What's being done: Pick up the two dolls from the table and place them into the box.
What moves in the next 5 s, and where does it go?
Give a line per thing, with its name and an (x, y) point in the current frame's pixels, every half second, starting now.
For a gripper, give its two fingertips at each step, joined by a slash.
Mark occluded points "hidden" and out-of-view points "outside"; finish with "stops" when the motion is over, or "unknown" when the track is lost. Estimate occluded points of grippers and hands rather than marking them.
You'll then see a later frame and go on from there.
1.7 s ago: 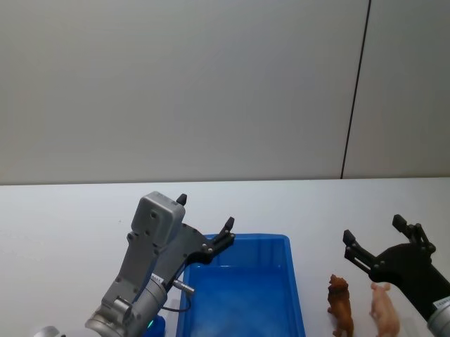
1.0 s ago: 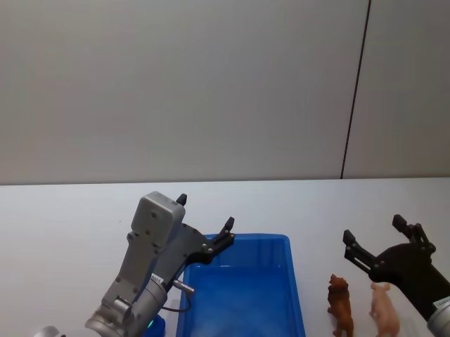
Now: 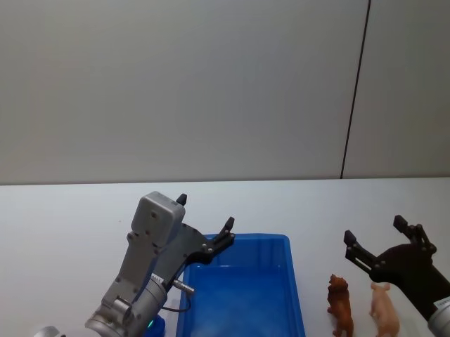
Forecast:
pink toy pig: (385, 310) (385, 310) (385, 310) (385, 310) (385, 310) (384, 310) (385, 307) (387, 290) (373, 260) (331, 249) (270, 280)
robot's right gripper: (347, 235)/(394, 220) (359, 247)/(406, 236) (366, 273)/(414, 265) (367, 295)/(415, 288) (367, 308)/(414, 302) (356, 312)/(400, 306) (365, 319)/(389, 316) (374, 301)/(391, 299) (362, 268)/(379, 265) (316, 260)/(332, 254) (260, 270)/(278, 261)

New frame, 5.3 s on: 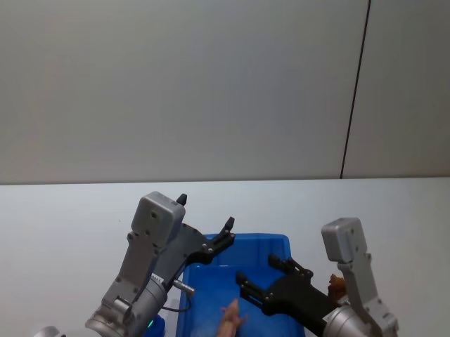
brown toy lion: (340, 307) (340, 307) (340, 307) (340, 307) (340, 307) (340, 307) (334, 303) (331, 278) (316, 248) (272, 243) (240, 293)
robot's right gripper: (239, 276)/(267, 260) (247, 274)/(286, 255) (288, 270)/(332, 254) (318, 288)/(364, 275) (316, 313)/(361, 301) (313, 324)/(353, 315) (324, 323)/(344, 319) (330, 298)/(344, 294) (313, 268)/(326, 264) (271, 264)/(283, 258) (244, 265)/(271, 251)

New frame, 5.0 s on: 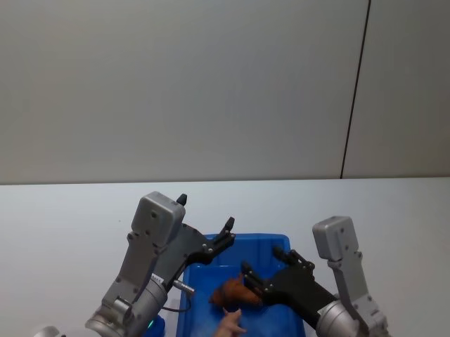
robot's left gripper: (183, 197)/(228, 220) (183, 197)/(228, 220) (183, 197)/(228, 220) (182, 198)/(227, 220) (156, 209)/(202, 228) (129, 233)/(176, 248) (120, 261)/(165, 274) (118, 282)/(162, 296) (114, 292)/(157, 306) (123, 292)/(164, 310) (134, 298)/(163, 312)
robot's right gripper: (244, 265)/(271, 251) (262, 259)/(304, 240) (303, 259)/(349, 245) (321, 261)/(369, 248) (326, 261)/(374, 249) stops

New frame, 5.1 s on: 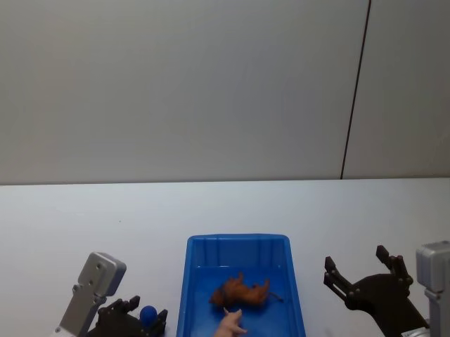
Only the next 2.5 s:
blue pawn-shaped toy: (149, 324) (148, 323) (151, 294) (166, 256) (196, 238) (219, 287)
robot's left gripper: (136, 300)/(161, 313) (143, 310)/(155, 316) (146, 284)/(155, 289) (164, 243)/(170, 246) (194, 224)/(200, 229) (223, 214)/(244, 235)

